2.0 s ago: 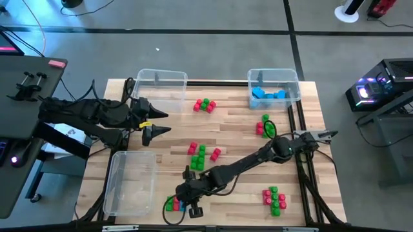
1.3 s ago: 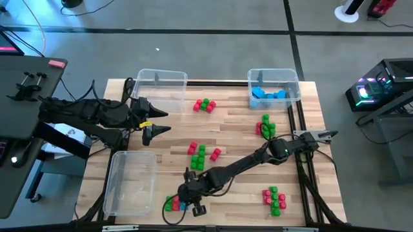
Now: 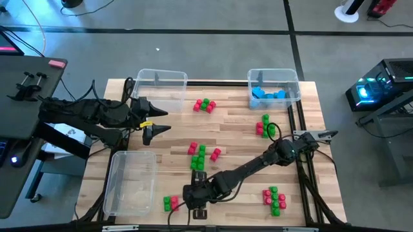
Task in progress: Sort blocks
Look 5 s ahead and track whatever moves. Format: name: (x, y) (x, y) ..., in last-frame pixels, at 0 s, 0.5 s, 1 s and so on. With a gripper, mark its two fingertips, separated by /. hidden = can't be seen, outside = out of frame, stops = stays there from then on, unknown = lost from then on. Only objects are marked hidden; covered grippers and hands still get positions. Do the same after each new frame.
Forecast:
blue block: hidden hidden hidden (188, 195) (185, 195) hidden hidden hidden (276, 80) (275, 82) (274, 85)
robot's left gripper: (168, 114)/(171, 127) (168, 114)/(171, 127) (168, 114)/(171, 127) (168, 114)/(171, 127) (168, 114)/(171, 127) (166, 111)/(168, 124) (161, 109)/(161, 123) (161, 107)/(163, 121) (178, 92)/(185, 103) (192, 87)/(197, 98) (173, 86)/(179, 98)
robot's right gripper: (191, 202)/(192, 194) (192, 203)/(193, 190) (195, 199)/(196, 187) (194, 193)/(195, 187) (190, 192)/(190, 192) (195, 176)/(195, 176) (216, 118)/(217, 118) (264, 82)/(264, 82) (283, 84)/(284, 84) (274, 84)/(282, 80) (255, 85)/(261, 82)

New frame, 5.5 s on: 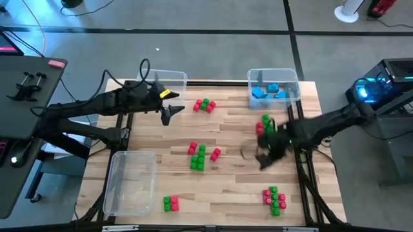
long green block: (274, 201) (274, 201) (274, 201) (274, 202) (274, 202) (275, 202) (266, 188) (252, 163) (229, 133) (219, 127) (216, 125)
red block: (267, 197) (267, 197) (266, 198) (260, 204) (258, 205) (258, 205) (255, 204) stops
robot's left gripper: (180, 95)/(185, 107) (182, 93)/(187, 105) (182, 94)/(187, 105) (182, 94)/(187, 105) (182, 94)/(187, 105) (182, 93)/(187, 105) (184, 89)/(189, 101) (186, 86)/(190, 99) (210, 117)/(209, 127) (219, 118)/(218, 126) (218, 121)/(217, 129)
robot's right gripper: (265, 167)/(272, 164) (273, 184)/(282, 184) (271, 189)/(280, 189) (267, 193)/(276, 193) (273, 191)/(278, 191) (274, 189)/(275, 189) (265, 176)/(265, 176) (255, 151)/(255, 151) (234, 114)/(234, 114) (223, 112)/(223, 112) (220, 110)/(220, 110)

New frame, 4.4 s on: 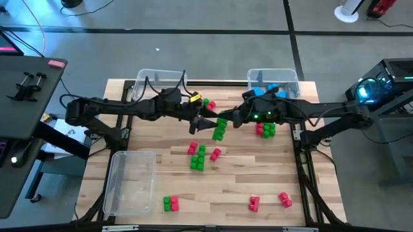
long green block: (220, 128) (216, 126) (216, 124) (204, 110) (172, 81) (161, 80) (169, 95) (171, 99) stops
long green block: (201, 158) (201, 158) (201, 158) (201, 158) (201, 158) (201, 158) (201, 158) (201, 158) (201, 158) (201, 158) (200, 147)
robot's left gripper: (219, 117)/(218, 126) (218, 121)/(217, 129) (218, 124)/(217, 130) (216, 123)/(215, 126) (169, 83)/(171, 85) (155, 79)/(163, 84) (171, 95)/(176, 102) (181, 136)/(188, 144) (197, 145)/(206, 152) (198, 149)/(207, 156) (199, 151)/(203, 155)
robot's right gripper: (223, 112)/(223, 112) (220, 110)/(220, 110) (219, 110)/(219, 110) (220, 104)/(222, 103) (227, 95)/(231, 93) (225, 97)/(230, 95) (225, 100)/(229, 98) (226, 108)/(230, 105) (228, 112)/(233, 108) stops

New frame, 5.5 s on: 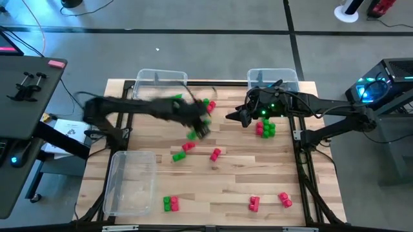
long green block: (198, 130) (186, 116) (173, 103) (166, 95) stops
short green block: (179, 156) (179, 156) (179, 156) (180, 156) (181, 157) (180, 157) (176, 122) (173, 90) (177, 93) stops
robot's left gripper: (203, 122)/(205, 125) (159, 72)/(162, 74) (161, 79)/(171, 85) (174, 132)/(176, 144) (179, 149)/(181, 161) (177, 154)/(179, 162) (175, 130)/(176, 135) (166, 84)/(171, 89) (168, 80)/(176, 87) (179, 134)/(181, 143) (185, 134)/(186, 145)
robot's right gripper: (230, 113)/(235, 109) (230, 109)/(236, 106) (230, 109)/(236, 106) (230, 109)/(236, 106) (230, 109)/(236, 106) (231, 109)/(236, 106) (231, 109)/(237, 106) (232, 107)/(238, 104) (229, 110)/(235, 107) (227, 117)/(232, 112) (237, 131)/(244, 127)

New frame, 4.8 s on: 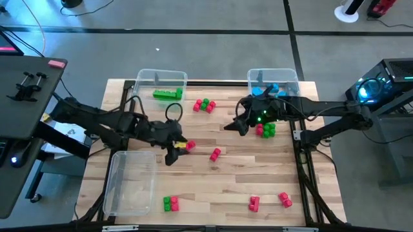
short green block: (272, 130) hidden hidden (272, 130) (271, 130) (269, 132) (268, 134) (265, 132) (239, 113) (221, 122) (212, 127)
long green block: (265, 126) (265, 126) (265, 126) (265, 126) (264, 127) (260, 128) (256, 129) stops
red block: (259, 128) (259, 128) (259, 128) (259, 128) (258, 128) (254, 129) (250, 129) stops
robot's left gripper: (187, 141)/(189, 151) (181, 121)/(181, 133) (180, 112)/(183, 123) (177, 99)/(183, 108) (177, 98)/(182, 108) (175, 97)/(180, 107) (175, 96)/(180, 107) (175, 96)/(180, 107) (194, 99)/(198, 110) (212, 116)/(212, 128) (211, 123)/(211, 134)
robot's right gripper: (228, 125)/(233, 121) (262, 132)/(271, 131) (276, 130)/(285, 131) (276, 119)/(282, 119) (270, 123)/(276, 123) (265, 133)/(271, 133) (266, 137)/(272, 137) (273, 138)/(273, 138) (242, 115)/(242, 115) (222, 124)/(222, 124) (211, 129)/(211, 129)

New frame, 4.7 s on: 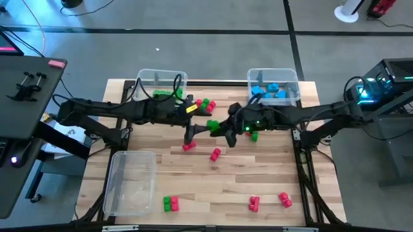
short green block: (214, 126) (210, 128) (210, 126) (208, 124) (205, 120) (165, 84) (172, 95) stops
robot's left gripper: (212, 116)/(212, 128) (209, 122)/(208, 133) (210, 121)/(210, 131) (211, 122)/(210, 130) (207, 118)/(207, 123) (163, 85)/(166, 87) (157, 82)/(165, 87) (176, 91)/(179, 98) (173, 96)/(176, 104) (177, 99)/(180, 107) (177, 99)/(180, 107)
robot's right gripper: (214, 128)/(214, 128) (210, 129)/(210, 129) (210, 127)/(210, 127) (208, 126)/(208, 126) (208, 123)/(209, 119) (217, 110)/(221, 103) (218, 105)/(223, 99) (215, 96)/(219, 94) (210, 99)/(210, 99) (210, 98)/(210, 98) (205, 108)/(205, 108)

